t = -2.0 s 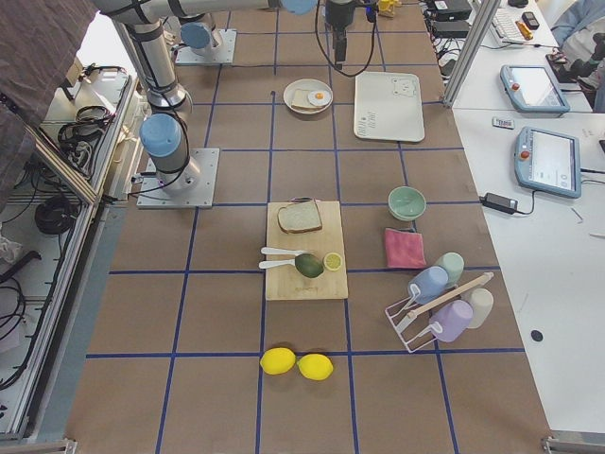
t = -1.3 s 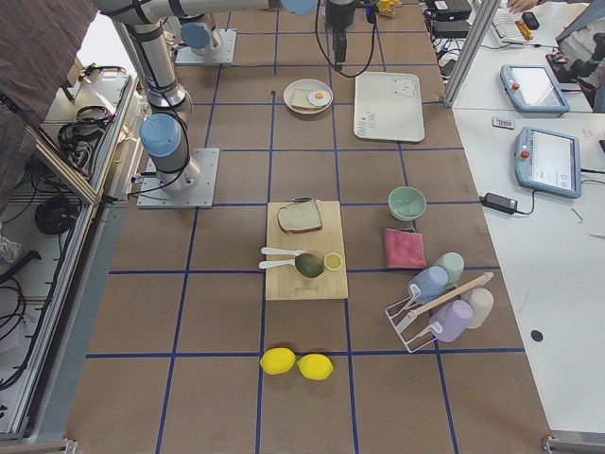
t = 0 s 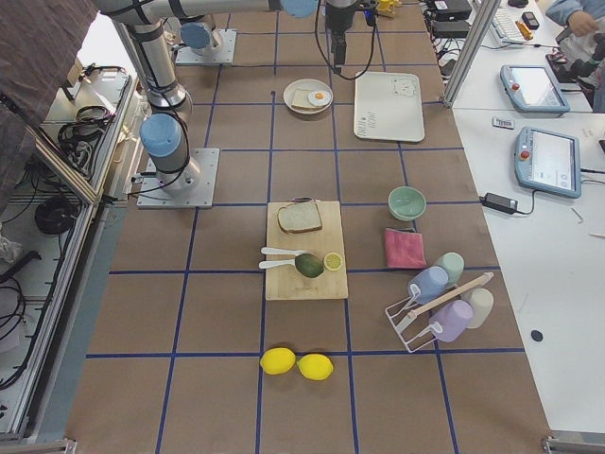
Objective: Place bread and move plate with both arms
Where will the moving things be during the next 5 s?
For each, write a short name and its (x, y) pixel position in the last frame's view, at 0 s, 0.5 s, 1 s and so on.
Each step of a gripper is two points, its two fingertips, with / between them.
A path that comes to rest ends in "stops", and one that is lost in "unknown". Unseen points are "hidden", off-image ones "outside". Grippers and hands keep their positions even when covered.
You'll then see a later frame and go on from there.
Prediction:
slice of bread: (300, 218) (300, 218) (300, 218) (300, 218) (300, 218) (300, 218) (300, 218) (300, 219) (303, 220) (310, 211) (323, 184)
robot's right gripper: (335, 54)/(337, 73) (334, 56)/(337, 75) (333, 67)/(335, 85) (325, 118)/(327, 132) (306, 175)/(308, 192) (297, 197)/(301, 214) (295, 202)/(300, 215) (296, 209)/(297, 211) (298, 208)/(298, 210) (311, 201)/(312, 202) (324, 171)/(324, 171)

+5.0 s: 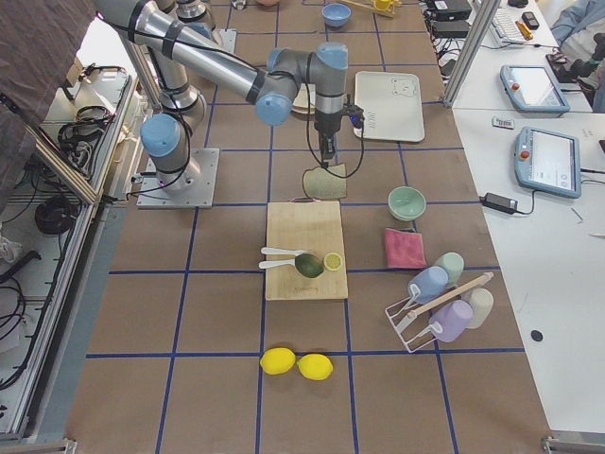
slice of bread: (324, 182) (329, 138) (324, 107) (313, 87) (309, 88) (307, 94) stops
robot's left gripper: outside outside outside outside outside outside outside outside (322, 3)/(322, 15) (320, 23)/(321, 34) (317, 52)/(317, 63)
robot's right gripper: (325, 167)/(325, 168) (331, 115)/(331, 115) (319, 73)/(319, 73) (311, 69)/(311, 70) (308, 80)/(308, 80) (310, 69)/(309, 75) (325, 52)/(323, 67) (344, 46)/(348, 63) (345, 52)/(352, 71) (352, 54)/(359, 72) (350, 59)/(356, 77)

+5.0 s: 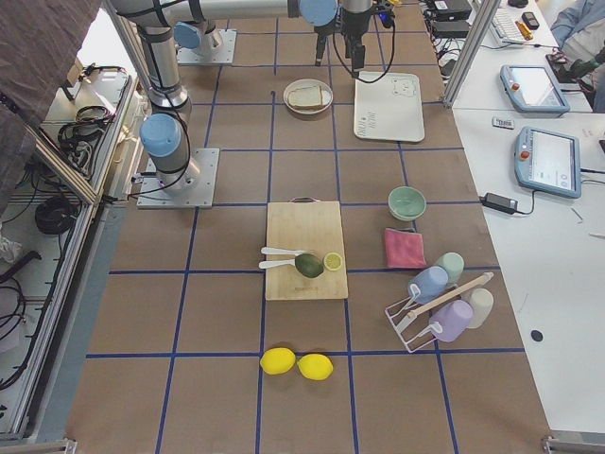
slice of bread: (305, 96) (305, 96) (305, 96) (309, 96) (312, 96) (330, 83) (354, 80) (373, 82) (384, 90) (395, 98) (395, 98)
round cream plate: (308, 96) (308, 96) (308, 96) (311, 95) (315, 94) (332, 79) (354, 76) (372, 79) (384, 89) (394, 99) (394, 99)
robot's left gripper: (317, 54)/(317, 65) (313, 72)/(311, 79) (309, 76)/(308, 84) (309, 81)/(308, 83) (318, 75)/(318, 75) (330, 62)/(330, 62) (350, 56)/(350, 57) (377, 65)/(378, 66) (386, 77)/(386, 77) (386, 75)/(388, 77) (380, 45)/(386, 54)

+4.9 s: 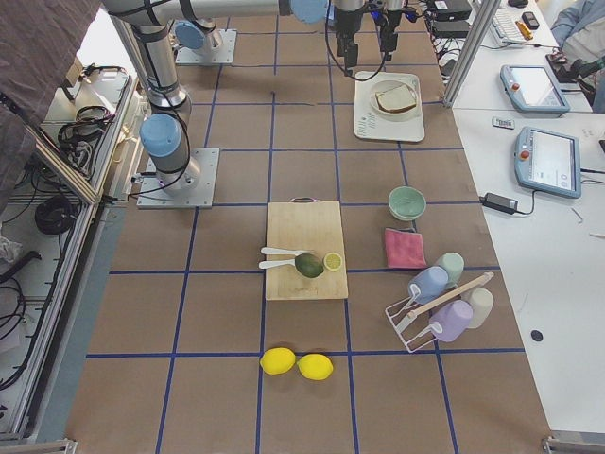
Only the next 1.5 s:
robot's left gripper: (382, 53)/(387, 61) (370, 11)/(376, 21) outside outside

